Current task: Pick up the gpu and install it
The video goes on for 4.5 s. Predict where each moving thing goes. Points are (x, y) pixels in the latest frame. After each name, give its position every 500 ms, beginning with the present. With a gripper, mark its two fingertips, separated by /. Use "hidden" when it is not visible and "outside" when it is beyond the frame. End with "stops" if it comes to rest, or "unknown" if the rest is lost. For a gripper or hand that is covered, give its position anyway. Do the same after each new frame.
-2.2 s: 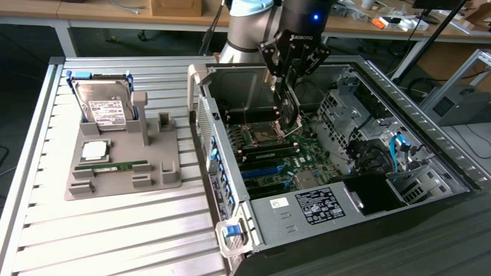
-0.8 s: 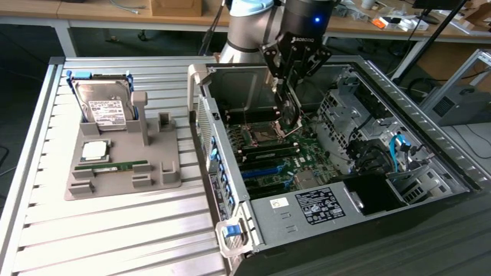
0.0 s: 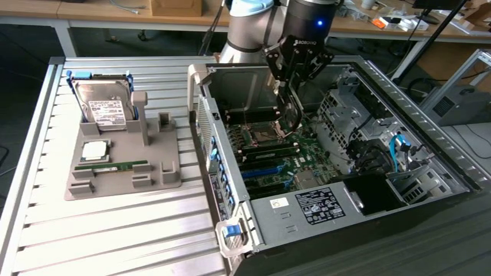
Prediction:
black graphics card: (288, 101) (289, 102) (291, 103) (292, 104) (293, 105) (294, 106) (295, 107) (297, 108) stops
gripper: (291, 94)/(283, 94) (292, 96)/(284, 96) (293, 97)/(285, 97) (294, 98)/(286, 98) (295, 99)/(287, 99) (296, 100)/(288, 100) (297, 101)/(289, 101) (298, 102)/(290, 102) (300, 102)/(293, 103) (303, 103)/(295, 104)

